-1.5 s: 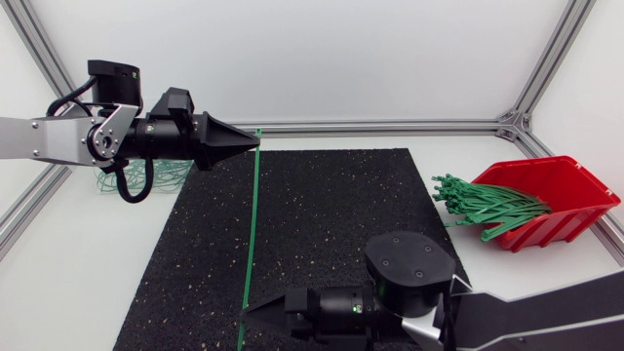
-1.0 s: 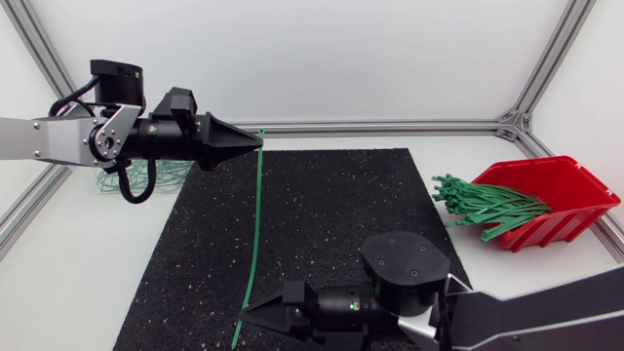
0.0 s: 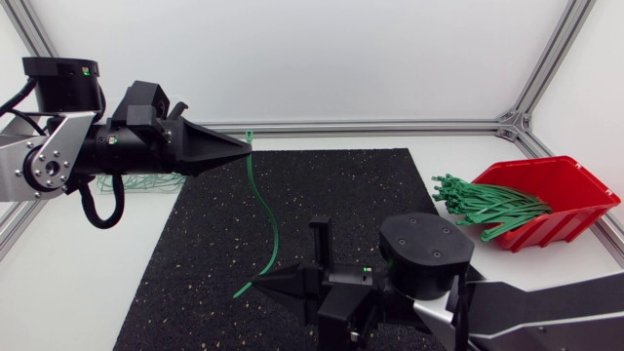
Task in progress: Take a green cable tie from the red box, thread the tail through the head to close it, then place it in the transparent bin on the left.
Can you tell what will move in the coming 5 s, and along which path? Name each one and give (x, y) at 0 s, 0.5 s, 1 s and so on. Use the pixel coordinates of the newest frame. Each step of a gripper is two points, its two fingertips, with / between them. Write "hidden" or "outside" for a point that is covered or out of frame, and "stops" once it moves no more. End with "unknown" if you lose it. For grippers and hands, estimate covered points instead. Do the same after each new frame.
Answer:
green cable tie: (262, 216) (261, 235) (259, 254) (257, 273) (248, 260) (252, 242) (279, 219) (290, 204) (288, 199) stops
robot's left gripper: (253, 153)/(253, 153) (251, 162)/(251, 162) (250, 167)/(250, 167) (269, 183)/(269, 183) (258, 170)/(258, 170) (259, 152)/(259, 152) (272, 150)/(272, 150) (275, 148)/(275, 148) (275, 143)/(275, 143) stops
robot's right gripper: (250, 281)/(250, 281) (242, 297)/(242, 297) (217, 332)/(217, 332) (236, 316)/(236, 316) (197, 239)/(197, 239) (192, 191)/(192, 191) (230, 147)/(230, 147) (265, 122)/(265, 122) (254, 139)/(254, 139) (256, 138)/(256, 138) (261, 128)/(261, 128)

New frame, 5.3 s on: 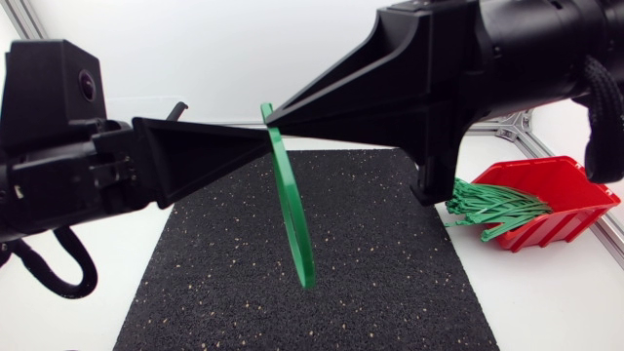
green cable tie: (290, 196) (289, 196) (289, 196) (291, 194) (292, 195) (286, 185) (286, 191) (286, 197) (284, 204) (278, 215) (274, 221)
robot's left gripper: (279, 144)/(279, 144) (279, 142)/(279, 142) (281, 143)/(281, 143) (280, 142)/(280, 142) (283, 143)/(283, 143) (279, 138)/(279, 138) (279, 139)/(279, 139) (268, 140)/(268, 140) (271, 158)/(271, 158) (272, 174)/(272, 174) (271, 174)/(271, 174)
robot's right gripper: (259, 124)/(259, 124) (262, 129)/(262, 129) (260, 126)/(260, 126) (265, 131)/(265, 131) (265, 132)/(265, 132) (257, 110)/(257, 110) (259, 105)/(259, 105) (257, 86)/(269, 122) (246, 56)/(272, 137) (240, 76)/(266, 146) (247, 120)/(273, 176)

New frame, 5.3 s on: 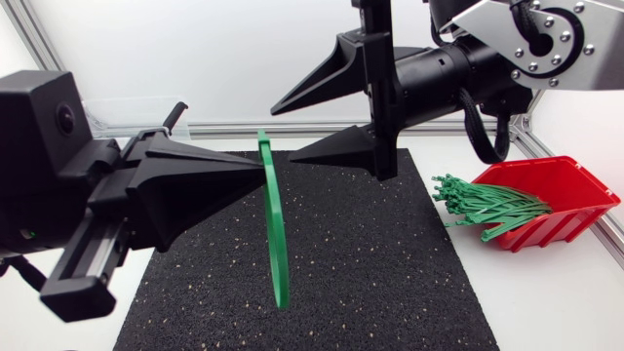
green cable tie: (275, 220) (281, 222) (282, 229) (283, 230) (280, 228) (283, 227) (292, 225) (297, 229) (278, 219) (241, 201) (183, 142)
robot's left gripper: (272, 176)/(272, 177) (277, 186)/(277, 186) (279, 200)/(279, 200) (279, 196)/(279, 196) (275, 193)/(275, 193) (278, 196)/(278, 196) (292, 203)/(292, 203) (292, 209)/(292, 209) (287, 215)/(287, 215) (238, 191)/(238, 191) (135, 103)/(136, 103)
robot's right gripper: (266, 110)/(284, 160) (274, 121)/(287, 157) (271, 134)/(281, 159) (258, 165)/(269, 184) (253, 168)/(259, 176) (256, 171)/(257, 172) (262, 168)/(262, 168) (263, 171)/(263, 171) (257, 171)/(268, 184) (307, 169)/(344, 174) (374, 180)/(417, 166)

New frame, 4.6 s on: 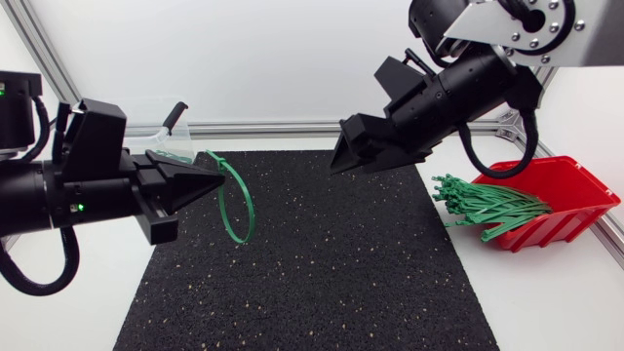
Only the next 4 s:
green cable tie: (234, 197) (171, 128) (107, 59) (119, 99) (130, 138) (139, 170) stops
robot's left gripper: (223, 181)/(223, 181) (114, 81)/(114, 81) (88, 49)/(88, 49) (108, 129)/(133, 130) (76, 106)/(122, 108) (82, 145)/(130, 146) (67, 172)/(119, 171) (64, 193)/(117, 190) (68, 210)/(123, 209)
robot's right gripper: (322, 173)/(361, 173) (380, 184)/(423, 170) (408, 186)/(454, 169) (421, 201)/(468, 181) (467, 186)/(520, 170) (498, 197)/(557, 184) (506, 207)/(570, 194) (497, 208)/(559, 202) (487, 213)/(544, 211)

